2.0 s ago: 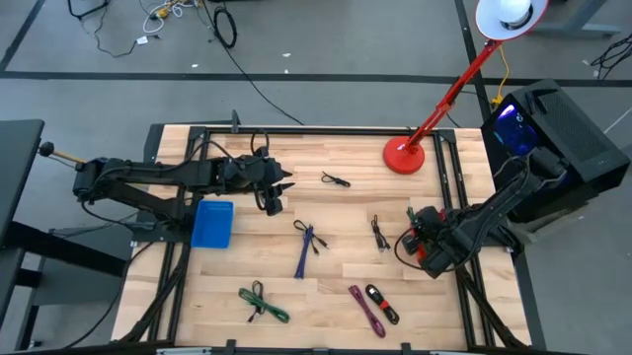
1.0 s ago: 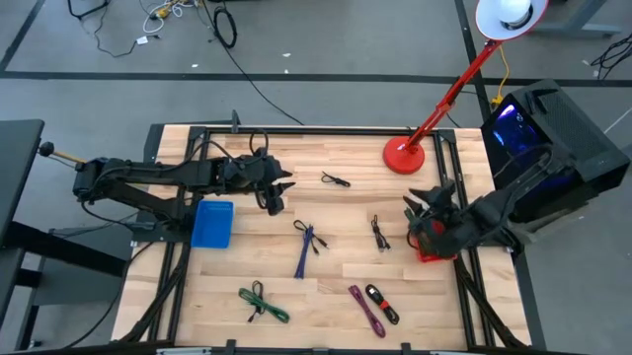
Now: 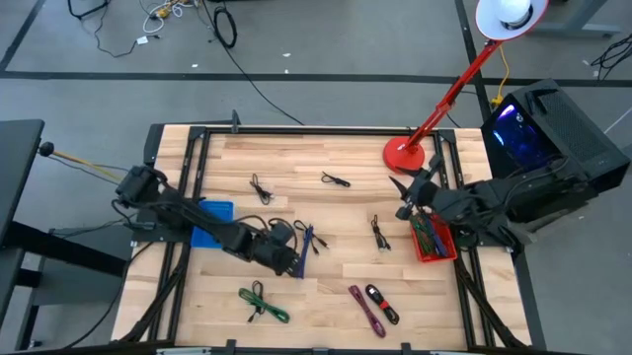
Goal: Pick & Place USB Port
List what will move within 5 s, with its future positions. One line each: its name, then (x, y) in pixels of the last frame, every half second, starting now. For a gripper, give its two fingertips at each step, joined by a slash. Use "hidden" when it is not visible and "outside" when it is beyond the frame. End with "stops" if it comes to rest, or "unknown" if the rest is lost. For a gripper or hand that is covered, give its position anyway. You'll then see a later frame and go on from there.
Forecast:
blue coiled cable: (304, 251) (304, 251) (304, 251) (309, 253) (328, 218) (347, 183) (354, 182) (364, 175) (381, 177) (405, 197) (429, 218)
robot's left gripper: (294, 250)/(299, 255) (299, 251)/(305, 255) (302, 248)/(308, 252) (311, 254)/(312, 255) (332, 217)/(332, 219) (351, 184)/(351, 186) (357, 183)/(357, 186) (358, 181)/(358, 184) (336, 162)/(338, 177) (322, 158)/(325, 171) (321, 158)/(324, 171)
robot's right gripper: (389, 176)/(395, 168) (388, 179)/(393, 171) (387, 180)/(392, 172) (388, 179)/(393, 171) (381, 188)/(386, 179) (371, 190)/(374, 180) (357, 188)/(359, 177) (357, 178)/(357, 177) (386, 170)/(386, 169) (411, 196)/(411, 196) (423, 211)/(424, 211)

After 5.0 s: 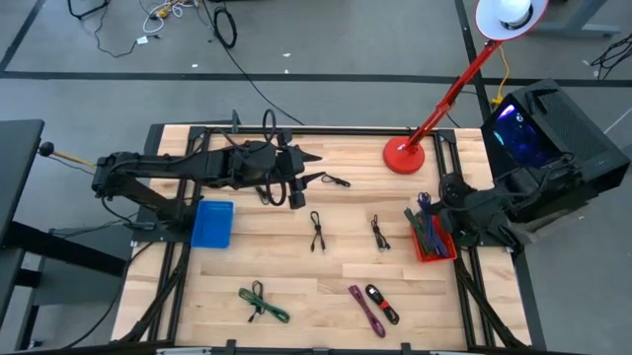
blue coiled cable: (429, 218) (426, 223) (425, 225) (427, 230) stops
robot's left gripper: (321, 158)/(324, 171) (320, 160)/(323, 173) (318, 161)/(321, 174) (318, 161)/(321, 174) (318, 163)/(320, 176) (318, 162)/(320, 176) (314, 165)/(316, 179) (282, 221)/(281, 233) (273, 272)/(271, 285) (266, 300)/(264, 313) (268, 300)/(266, 312)
robot's right gripper: (423, 211)/(424, 211) (419, 214)/(419, 214) (418, 216)/(418, 216) (417, 219)/(417, 219) (415, 221)/(416, 221) (414, 224)/(419, 219) (407, 202)/(413, 192) (401, 187)/(408, 176) (389, 195)/(394, 185) (375, 221)/(373, 208) (363, 230)/(361, 217)

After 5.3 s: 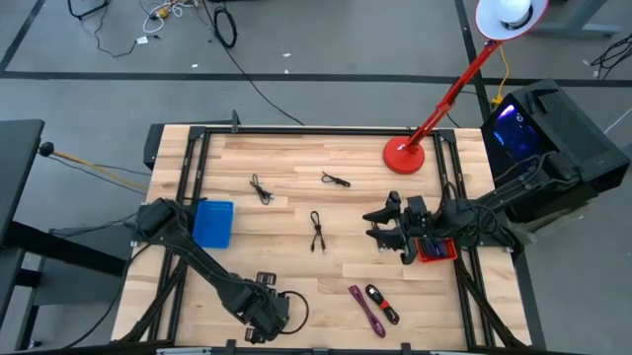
green coiled cable: hidden (283, 305) (298, 283) (306, 249) (319, 240) (324, 238) (332, 239) (362, 239) (392, 239) (423, 240) (437, 248)
robot's left gripper: (271, 303)/(269, 315) (281, 303)/(281, 304) (307, 276)/(307, 278) (291, 220)/(293, 222) (326, 235)/(327, 237) (338, 237)/(337, 239) (346, 239)/(346, 241) (357, 250)/(356, 252) (355, 240)/(354, 250) (338, 234)/(337, 244) (334, 239)/(333, 249)
robot's right gripper: (366, 232)/(363, 218) (365, 233)/(362, 219) (362, 234)/(360, 221) (364, 242)/(362, 228) (368, 246)/(364, 231) (366, 247)/(363, 231) (353, 255)/(349, 238) (337, 256)/(336, 241) (345, 244)/(345, 242) (407, 239)/(407, 237) (424, 255)/(424, 253)

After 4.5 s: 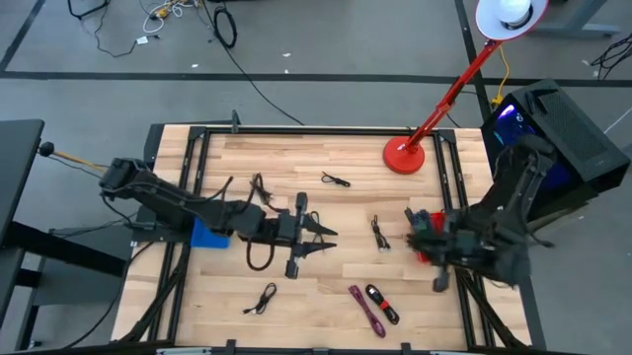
green coiled cable: (423, 240) (437, 248) (426, 236) (422, 227) (420, 225) (421, 227) (422, 230) stops
robot's left gripper: (338, 234)/(337, 244) (334, 239)/(333, 249) (334, 240)/(333, 250) (332, 242)/(332, 252) (331, 244)/(330, 253) (331, 244)/(330, 253) (330, 244)/(329, 254) (330, 244)/(329, 254) (330, 245)/(329, 254) (330, 246)/(329, 255) (329, 279)/(326, 288)
robot's right gripper: (407, 239)/(407, 237) (424, 255)/(424, 253) (413, 239)/(413, 238) (426, 232)/(426, 231) (421, 227)/(422, 226) (422, 233)/(423, 232) (427, 239)/(428, 238) (424, 240)/(427, 239) (423, 239)/(430, 234) (420, 233)/(427, 227) (389, 251)/(394, 242)

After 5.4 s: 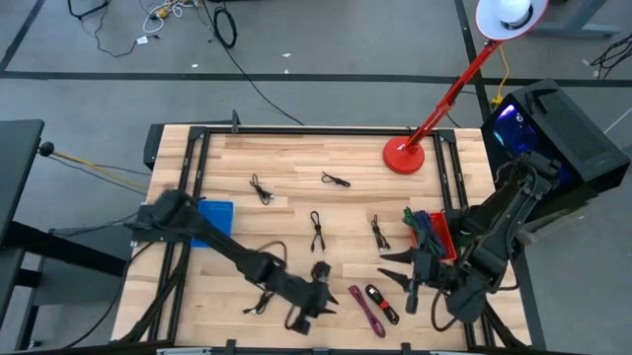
maroon coiled cable: (367, 311) (367, 311) (367, 311) (367, 311) (367, 310) (365, 310) (364, 311) (364, 312) (363, 311) (382, 272) (408, 235)
robot's left gripper: (339, 304)/(336, 312) (341, 295)/(339, 303) (339, 292)/(337, 300) stops
robot's right gripper: (377, 269)/(380, 257) (371, 298)/(372, 288) (364, 324)/(365, 314) (365, 327)/(366, 318) (366, 321)/(368, 312) (363, 318)/(366, 310) (366, 317)/(368, 309) (367, 317)/(369, 310) (367, 315)/(367, 314) (376, 287)/(376, 287) (414, 238)/(414, 237)

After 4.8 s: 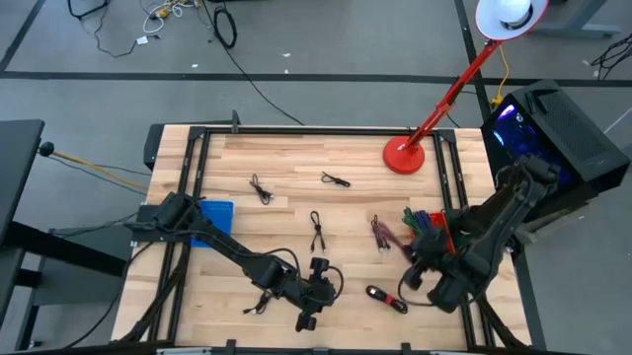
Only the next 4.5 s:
maroon coiled cable: (397, 243) (424, 225) (434, 226) (440, 228) stops
robot's left gripper: (335, 292)/(334, 300) (335, 293)/(334, 301) (334, 293)/(333, 301) (334, 293)/(333, 301) (335, 291)/(334, 299) (357, 257)/(356, 265) (330, 181)/(330, 189) (311, 163)/(311, 172) (308, 154)/(308, 162) (307, 152)/(307, 160)
robot's right gripper: (401, 249)/(402, 248) (429, 231)/(430, 231) (446, 230)/(446, 230) (442, 233)/(447, 232) (422, 231)/(430, 227) (352, 210)/(357, 200) (344, 199)/(348, 189) (356, 207)/(359, 199) (374, 226)/(378, 219) (376, 229)/(380, 222)

